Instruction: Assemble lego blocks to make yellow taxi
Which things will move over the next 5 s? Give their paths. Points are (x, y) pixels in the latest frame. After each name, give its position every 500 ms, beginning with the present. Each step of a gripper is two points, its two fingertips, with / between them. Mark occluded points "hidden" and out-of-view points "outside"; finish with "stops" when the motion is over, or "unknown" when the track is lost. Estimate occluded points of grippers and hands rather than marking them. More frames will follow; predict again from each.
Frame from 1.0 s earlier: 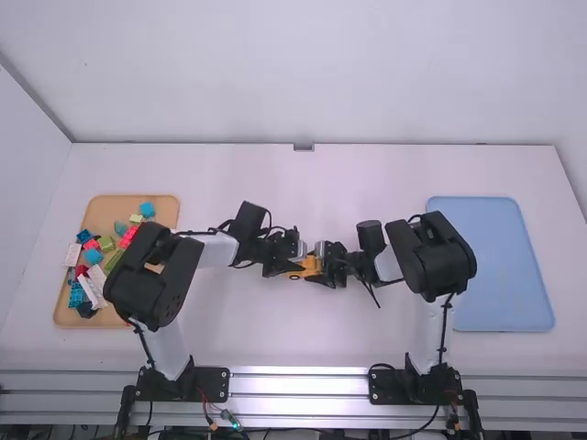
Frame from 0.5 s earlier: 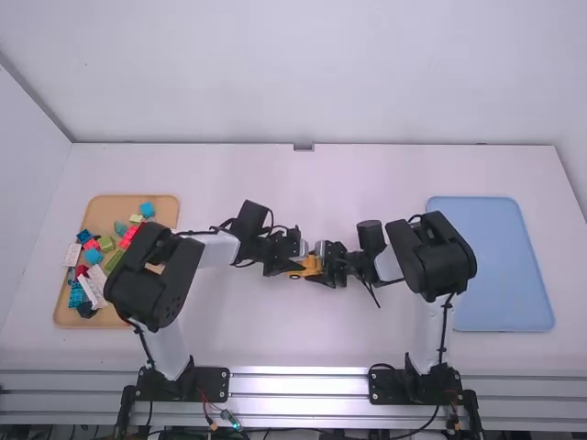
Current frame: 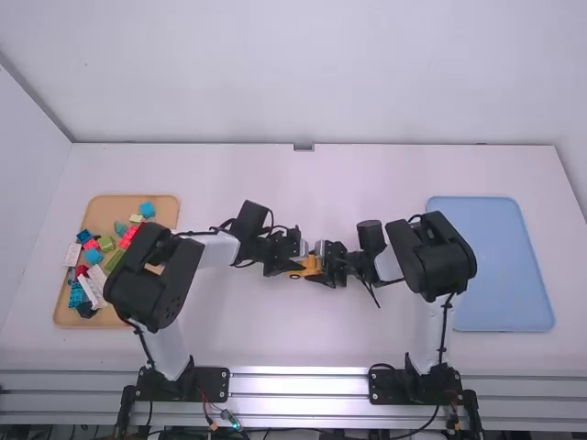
yellow lego car: (305, 266) (304, 267) (303, 267) (318, 250) (346, 221) (404, 234) (462, 248) (471, 264) (469, 274) hidden (469, 274)
robot's left gripper: (305, 257)/(305, 268) (305, 257)/(304, 269) (306, 254)/(305, 274) (274, 221)/(281, 256) (206, 198)/(236, 206) (195, 193)/(228, 195) (196, 194)/(228, 194) (197, 196)/(229, 196) (208, 194)/(241, 198) (204, 174)/(243, 184) (176, 194)/(211, 197)
robot's right gripper: (305, 276)/(307, 256) (305, 278)/(306, 256) (304, 278)/(306, 257) (304, 277)/(306, 255) (338, 232)/(349, 215) (439, 231)/(462, 227) (471, 243)/(495, 246) (460, 249)/(494, 256) (449, 232)/(491, 238) (402, 212)/(447, 202) (404, 223)/(441, 219)

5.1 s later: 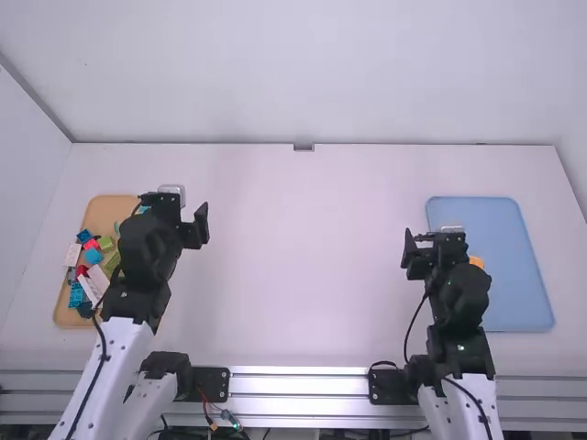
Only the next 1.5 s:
robot's left gripper: (174, 200)/(207, 203) (182, 238)/(199, 239) (192, 258)/(197, 258) (189, 251)/(189, 251)
robot's right gripper: (407, 229)/(441, 227) (409, 256)/(425, 256) (419, 251)/(425, 252) (422, 251)/(422, 251)

